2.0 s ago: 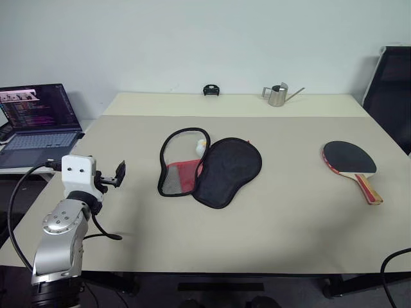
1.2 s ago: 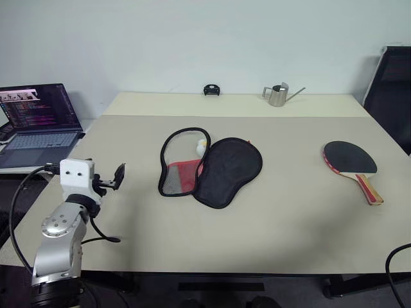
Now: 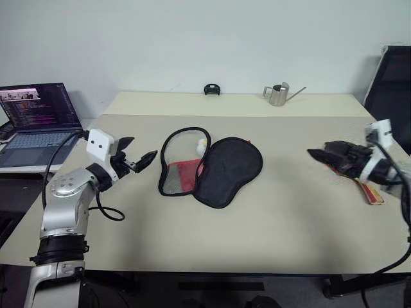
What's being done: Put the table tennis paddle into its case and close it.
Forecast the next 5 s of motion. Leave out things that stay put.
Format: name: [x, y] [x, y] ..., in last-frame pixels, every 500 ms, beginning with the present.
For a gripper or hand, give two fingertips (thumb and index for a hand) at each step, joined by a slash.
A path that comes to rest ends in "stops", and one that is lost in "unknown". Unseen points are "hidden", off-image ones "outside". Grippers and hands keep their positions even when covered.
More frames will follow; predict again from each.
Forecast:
black and red paddle case: [210, 167] [210, 167] [210, 167] [209, 165] [211, 161] [218, 154] [236, 150] [254, 153] [257, 153] [263, 154] [263, 157]
white plush zipper charm: [202, 148] [202, 146] [202, 146] [200, 146] [201, 146] [204, 146] [218, 143] [224, 144] [228, 144] [232, 144] [232, 144]
left gripper: [134, 137]/[157, 151] [158, 146]/[175, 163] [170, 158]/[179, 178] [172, 157]/[180, 178] [171, 156]/[180, 177] [171, 156]/[180, 176] [173, 155]/[182, 175] [176, 155]/[185, 176] [177, 155]/[186, 176] stops
right gripper: [307, 150]/[325, 143] [250, 179]/[263, 173] [231, 194]/[239, 191] [215, 183]/[220, 180] [231, 176]/[234, 174] [247, 168]/[249, 166] [266, 162]/[268, 160] [282, 170]/[284, 168] [287, 170]/[289, 168] [297, 168]/[299, 166] [301, 167]/[306, 163]

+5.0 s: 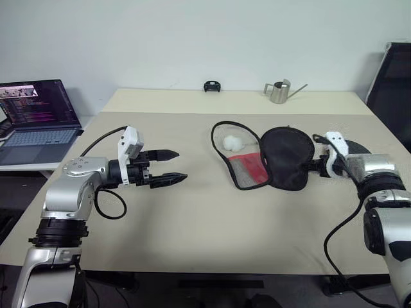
table tennis paddle: [353, 167] [356, 167] [355, 166] [353, 166] [350, 166] [352, 164] [325, 136] [288, 139] [279, 150] [286, 151] [285, 152]
left gripper: [180, 155]/[188, 175] [187, 154]/[195, 176] [197, 153]/[203, 178] [205, 154]/[209, 180] [226, 151]/[228, 179] [214, 149]/[217, 176] [196, 148]/[200, 174] stops
right gripper: [301, 167]/[306, 163] [324, 157]/[334, 153] [336, 172]/[356, 155] [344, 179]/[361, 163] [350, 180]/[359, 172] [352, 180]/[359, 173] [326, 155]/[333, 151] [289, 156]/[295, 152] [278, 165]/[285, 162] [282, 167]/[290, 164] [280, 167]/[291, 163]

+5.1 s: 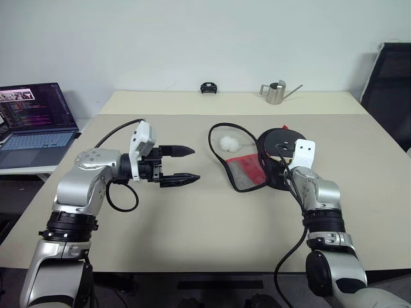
black and red paddle case: [259, 157] [259, 157] [261, 157] [264, 156] [271, 154] [278, 152] [286, 152] [286, 157] [287, 157] [284, 156] [281, 156]
left gripper: [195, 151]/[200, 176] [193, 153]/[200, 177] [191, 153]/[202, 171] [199, 152]/[213, 166] [222, 149]/[236, 161] [245, 145]/[259, 157] [260, 137]/[276, 151] [250, 128]/[265, 147] [217, 131]/[228, 149] [207, 130]/[214, 153] [202, 133]/[210, 157]
right gripper: [279, 167]/[291, 163] [269, 154]/[289, 145] [278, 151]/[300, 142] [288, 153]/[311, 145] [297, 163]/[321, 155] [306, 173]/[330, 165] [308, 178]/[332, 171] [302, 169]/[326, 164] [297, 159]/[320, 156] [300, 163]/[318, 161] [289, 164]/[302, 159]

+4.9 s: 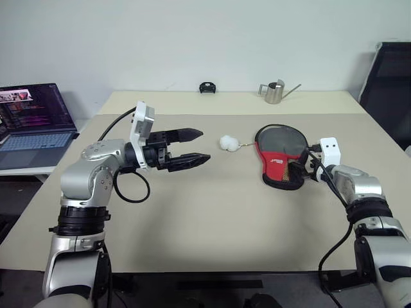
black and red paddle case: [282, 156] [280, 156] [277, 157] [260, 166] [255, 185] [257, 204] [260, 211] [263, 218] stops
table tennis paddle: [283, 152] [281, 152] [278, 154] [261, 162] [256, 181] [258, 200] [261, 206] [264, 212] stops
white plush zipper charm: [229, 143] [227, 144] [227, 144] [225, 144] [228, 146] [229, 156] [231, 159] [232, 163] stops
left gripper: [204, 133]/[211, 157] [198, 135]/[205, 159] [193, 145]/[200, 169] [189, 168]/[193, 193] [190, 187]/[189, 215] [195, 196]/[192, 225] [197, 196]/[194, 226] [198, 196]/[195, 227] [202, 196]/[200, 225] [196, 173]/[205, 194] [195, 152]/[209, 168]
right gripper: [290, 164]/[303, 158] [286, 165]/[295, 162] [280, 169]/[284, 166] [260, 176]/[263, 173] [260, 196]/[263, 193] [263, 217]/[265, 213] [271, 228]/[275, 224] [280, 239]/[284, 235] [286, 211]/[304, 203] [250, 203]/[265, 184] [243, 198]/[259, 184]

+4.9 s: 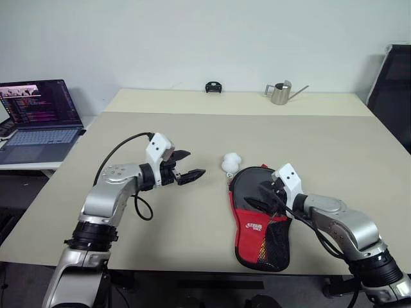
white plush zipper charm: [231, 163] [229, 163] [230, 162] [231, 163] [231, 164] [221, 159] [226, 157] [234, 155] [239, 155] hidden hidden
white VR controller: hidden hidden hidden hidden hidden hidden hidden hidden [39, 133] [71, 122] [97, 147]
left gripper: [191, 153]/[205, 171] [210, 145]/[225, 158] [223, 154]/[238, 168] [232, 164]/[239, 169] [230, 165]/[234, 168] [221, 161]/[225, 164] [225, 159]/[229, 161] [232, 158]/[236, 159] [237, 157]/[241, 159] [241, 147]/[245, 149] [256, 152]/[259, 155]
right gripper: [243, 198]/[260, 184] [240, 200]/[257, 186] [236, 200]/[253, 186] [235, 198]/[253, 186] [241, 197]/[259, 184] [234, 196]/[252, 183] [231, 194]/[249, 183] [236, 202]/[254, 190] [241, 208]/[259, 197] [241, 211]/[261, 201] [241, 216]/[261, 206]
human hand: outside outside outside outside outside outside outside outside [56, 112]/[49, 130] [84, 100]/[80, 120] [116, 130]/[106, 147]

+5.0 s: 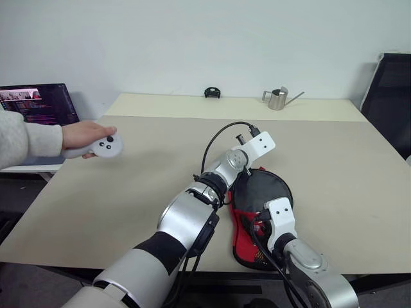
white VR controller: [97, 147] [92, 171] hidden hidden hidden hidden hidden hidden hidden hidden hidden
left gripper: [256, 152]/[259, 155] [254, 163]/[258, 166] [237, 150]/[245, 157] [220, 137]/[232, 148] [228, 153]/[239, 168] [245, 170]/[254, 190] [262, 186]/[267, 205] [266, 189]/[270, 208] [264, 190]/[269, 209] stops
right gripper: [241, 216]/[261, 206] [240, 218]/[261, 208] [245, 208]/[264, 199] [250, 199]/[268, 191] [271, 190]/[290, 180] [292, 182]/[311, 170] [299, 180]/[317, 166] [276, 157]/[294, 147] [257, 150]/[273, 141] [247, 154]/[263, 145] [239, 160]/[256, 150]
human hand: [116, 130]/[106, 147] [116, 155]/[101, 171] outside outside outside outside outside outside outside outside outside

